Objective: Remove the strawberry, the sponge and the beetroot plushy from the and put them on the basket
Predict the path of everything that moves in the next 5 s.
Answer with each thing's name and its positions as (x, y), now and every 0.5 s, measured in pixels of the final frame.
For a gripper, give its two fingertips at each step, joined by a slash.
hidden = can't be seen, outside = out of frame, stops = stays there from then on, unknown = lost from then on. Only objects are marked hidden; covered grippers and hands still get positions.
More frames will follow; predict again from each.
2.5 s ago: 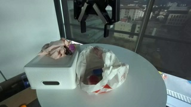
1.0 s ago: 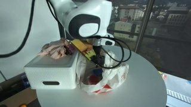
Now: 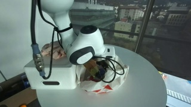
red strawberry: hidden hidden hidden hidden hidden hidden hidden (94, 67) (85, 63) (72, 57) (63, 53)
blue sponge: (100, 72) (99, 73) (101, 73) (102, 73) (103, 73) stops
beetroot plushy: (97, 79) (98, 79) (102, 79) (104, 79) (105, 78) stops
white and red plastic bag: (101, 71) (102, 70) (107, 70) (109, 70) stops
gripper: (108, 72)/(100, 65) (114, 70)/(106, 63) (119, 70)/(111, 63) (122, 71)/(115, 65) (124, 74)/(117, 67) (120, 72)/(116, 68) (117, 72)/(113, 68) (100, 69)/(95, 66) (87, 62)/(80, 62) (61, 48)/(54, 48) (69, 56)/(62, 55)

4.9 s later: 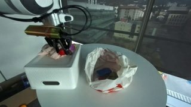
red strawberry: (62, 52) (65, 54) (67, 55) (69, 57) stops
blue sponge: (104, 72) (104, 72) (104, 72) (104, 72) (104, 72) (104, 72) (104, 72) (104, 72) (103, 71) (102, 70) (101, 68)
gripper: (66, 53)/(59, 52) (75, 58)/(65, 56) (81, 54)/(69, 51) (93, 57)/(82, 51) (105, 71)/(95, 63) (111, 78)/(102, 71) (111, 74)/(102, 67) (107, 74)/(100, 66) (107, 74)/(102, 68) (106, 73)/(103, 70) (104, 71)/(102, 70)

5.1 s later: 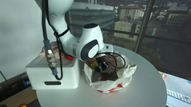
blue sponge: (101, 68) (102, 64) (99, 64) (84, 60) (69, 56) (57, 52) (56, 51) stops
gripper: (104, 70)/(102, 68) (108, 66)/(106, 65) (102, 66)/(100, 66) (83, 48)/(80, 48) (64, 47)/(61, 47) (64, 53)/(56, 53) (65, 44)/(51, 43) (81, 41)/(68, 37) (100, 57)/(88, 50) (107, 68)/(97, 60) (114, 78)/(105, 70)

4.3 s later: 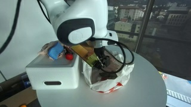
beetroot plushy: (107, 78) (107, 78) (107, 78) (107, 78) (107, 78) (107, 78) (107, 79) (107, 79) (107, 79) (107, 78) (105, 72)
gripper: (104, 66)/(93, 58) (113, 74)/(104, 66) (115, 84)/(107, 75) (111, 80)/(108, 76) (109, 76)/(108, 75) (105, 69)/(103, 68) (101, 72)/(98, 69) (107, 81)/(99, 72) (110, 84)/(104, 78) (109, 81)/(107, 79) (105, 68)/(104, 67)

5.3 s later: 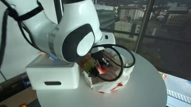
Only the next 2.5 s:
beetroot plushy: (102, 68) (92, 53) (82, 40) (77, 46) (72, 52) (68, 57)
gripper: (102, 66)/(101, 65) (96, 60)/(94, 59) (82, 35)/(79, 35) (63, 35)/(61, 35) (63, 37)/(58, 37) (68, 33)/(52, 34)

